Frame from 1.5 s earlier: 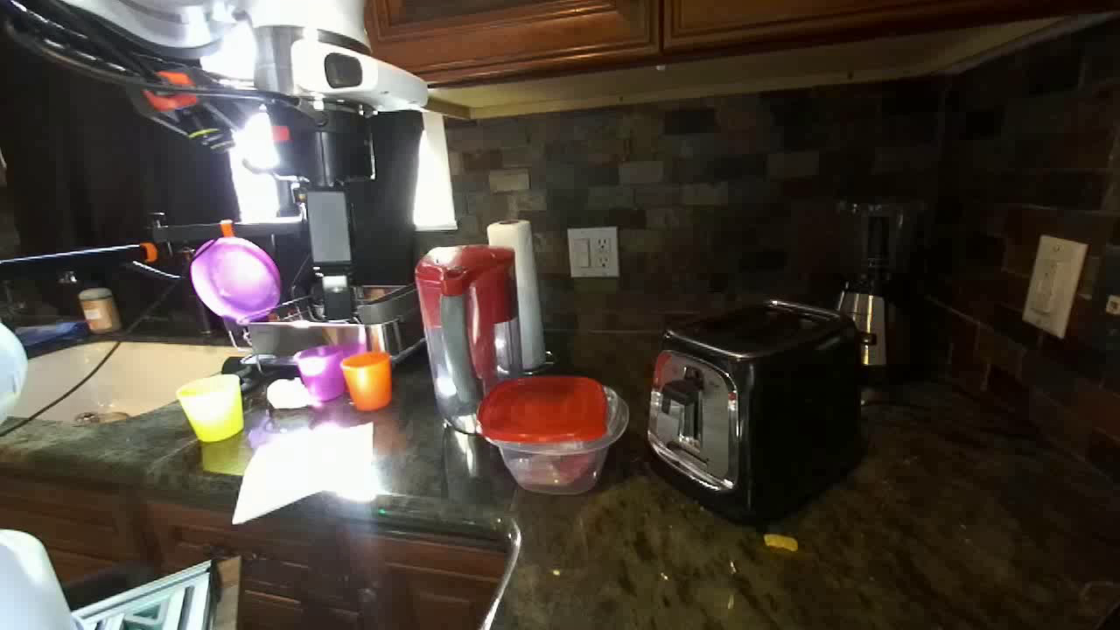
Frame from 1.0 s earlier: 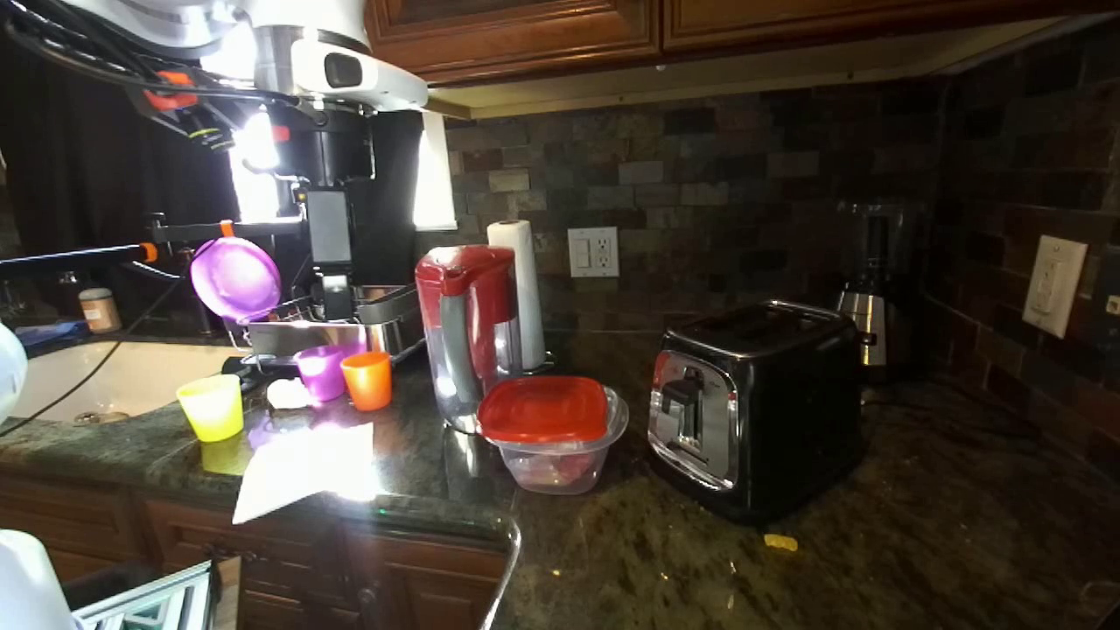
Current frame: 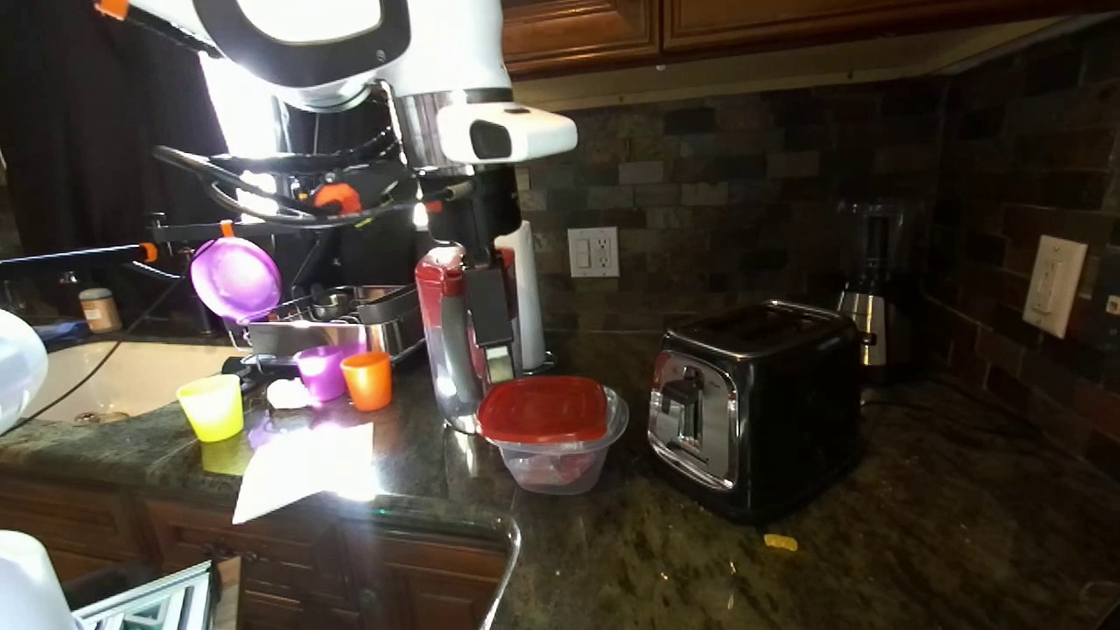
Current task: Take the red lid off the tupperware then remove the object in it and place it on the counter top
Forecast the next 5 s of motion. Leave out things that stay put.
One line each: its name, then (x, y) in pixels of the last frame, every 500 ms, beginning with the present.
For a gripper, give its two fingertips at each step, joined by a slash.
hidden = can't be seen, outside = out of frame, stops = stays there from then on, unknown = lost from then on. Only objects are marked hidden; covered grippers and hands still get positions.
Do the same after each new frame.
gripper: (503, 379)/(496, 337) (553, 425)/(528, 379) (563, 430)/(535, 385) (580, 441)/(539, 394) (593, 437)/(545, 392) (604, 437)/(554, 393) (601, 442)/(552, 397) (596, 444)/(558, 408) (589, 431)/(579, 423) (590, 421)/(589, 420) (591, 418)/(591, 417)

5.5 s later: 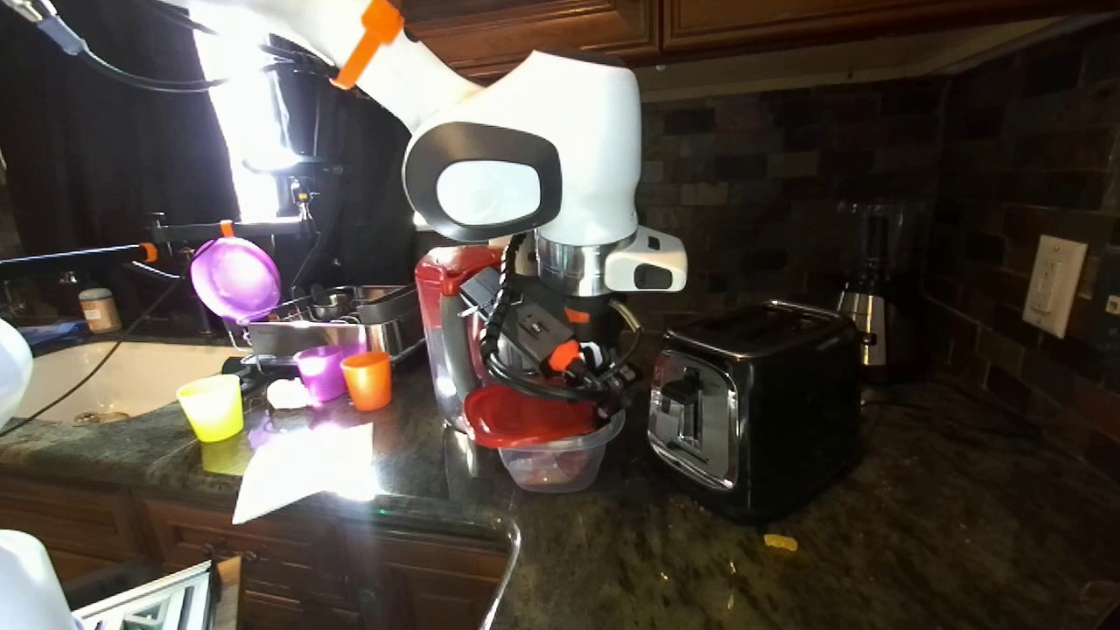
red lid: (530, 411) (530, 411) (532, 410) (534, 409) (534, 409) (534, 409) (538, 409) (544, 408) (546, 401) (550, 389) (550, 390)
gripper: (600, 424)/(577, 403) (582, 444)/(546, 393) (539, 453)/(526, 390) (518, 458)/(519, 396) (514, 458)/(519, 404) (513, 461)/(519, 413) (515, 449)/(518, 431) (517, 443)/(518, 437) (519, 438)/(520, 432) (526, 425)/(526, 419) (527, 425)/(527, 419)

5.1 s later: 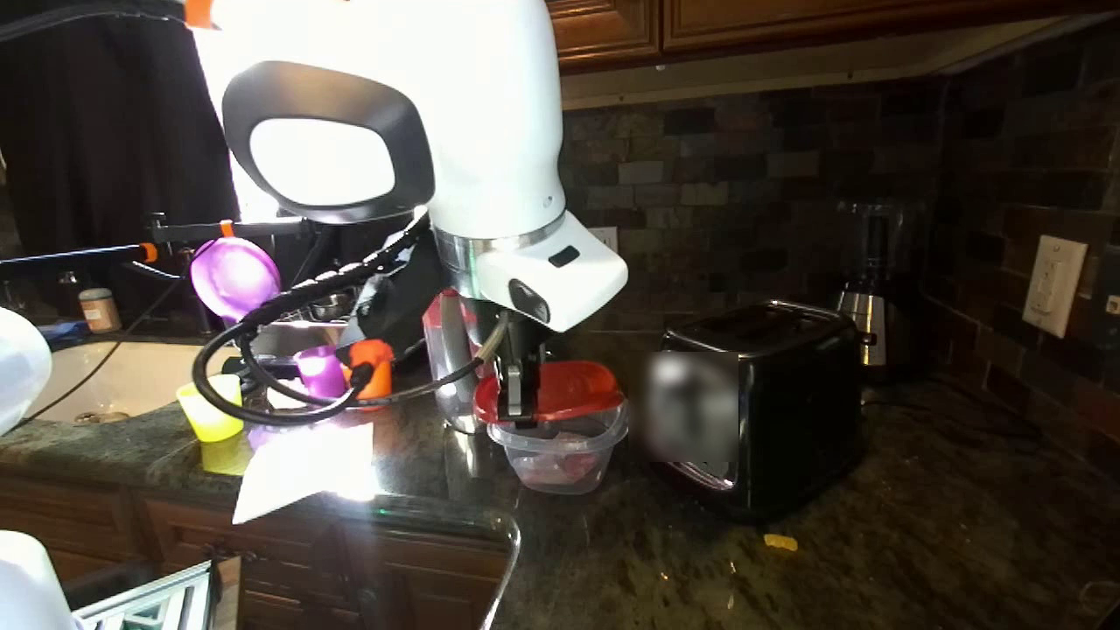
red lid: (549, 390) (577, 402) (617, 459) (657, 520) hidden hidden hidden hidden (700, 616) stops
gripper: (526, 426)/(526, 420) (548, 443)/(548, 435) (575, 480)/(575, 470) (609, 559)/(612, 547) outside/(621, 628) outside outside outside outside/(675, 606) (603, 544)/(594, 455) (550, 419)/(521, 375)

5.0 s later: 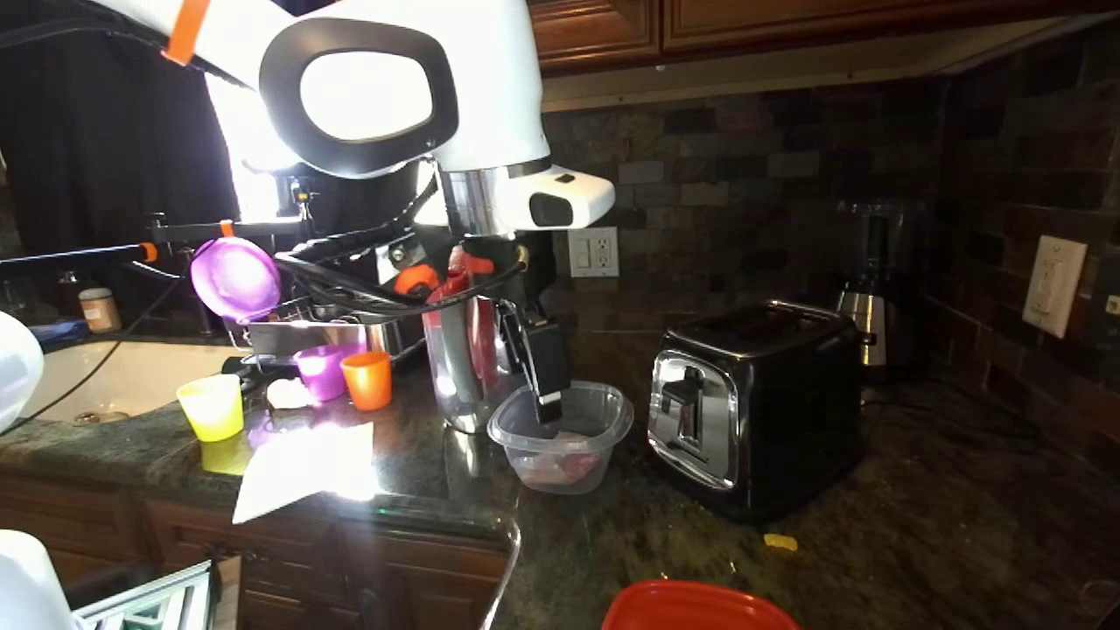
gripper: (550, 419)/(521, 375) (539, 401)/(500, 371) (569, 411)/(523, 384) (582, 431)/(533, 405) (584, 438)/(534, 414) (590, 443)/(540, 422) (593, 451)/(542, 430) (593, 459)/(543, 439) (586, 455)/(562, 446) (577, 447)/(577, 447) (577, 439)/(576, 439)

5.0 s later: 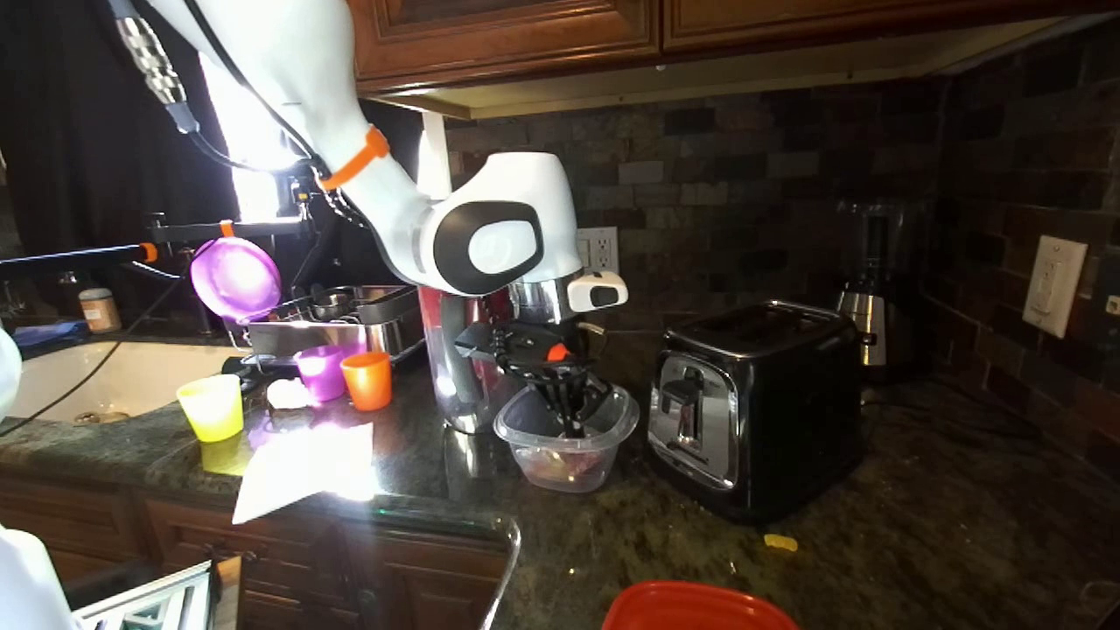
clear bag of colorful candy: (567, 457) (571, 438) (572, 411) (555, 382) (542, 341) (548, 336) (564, 357) (571, 401) (577, 471) (579, 523) (579, 544)
gripper: (577, 439)/(576, 439) (574, 411)/(574, 411) (574, 388)/(573, 388) (555, 359)/(554, 359) (542, 312)/(541, 312) (552, 288)/(551, 288) (577, 311)/(577, 311) (580, 365)/(579, 365) (589, 436)/(589, 436) (588, 494)/(588, 494) (591, 514)/(591, 513)

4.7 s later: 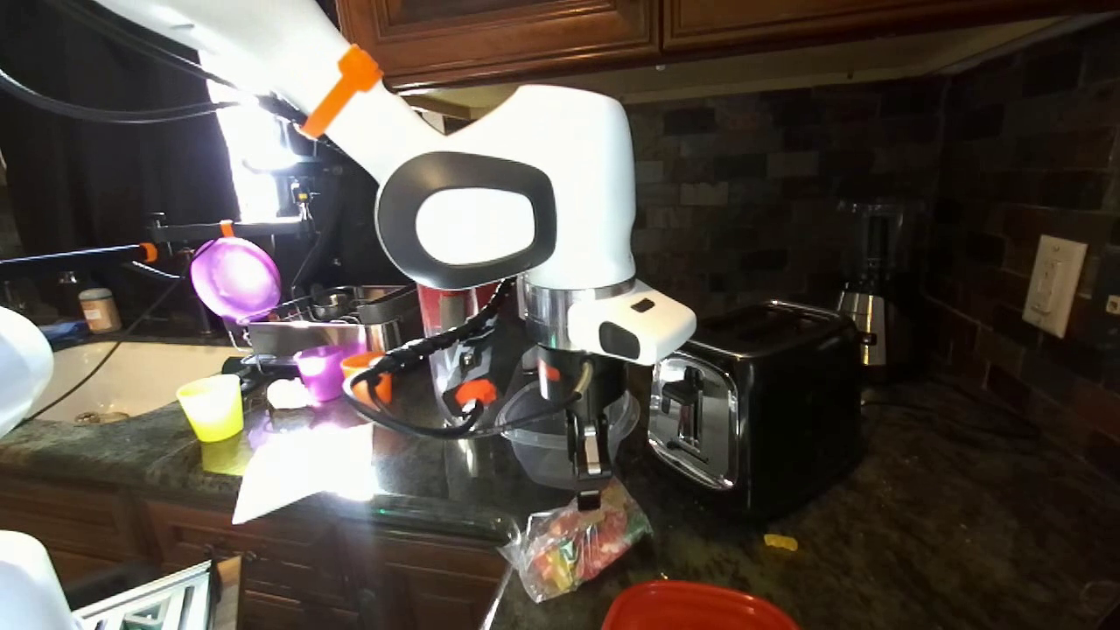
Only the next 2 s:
gripper: (588, 506)/(588, 505) (595, 525)/(591, 507) (611, 509)/(595, 457) (632, 436)/(606, 383) (621, 390)/(597, 342)

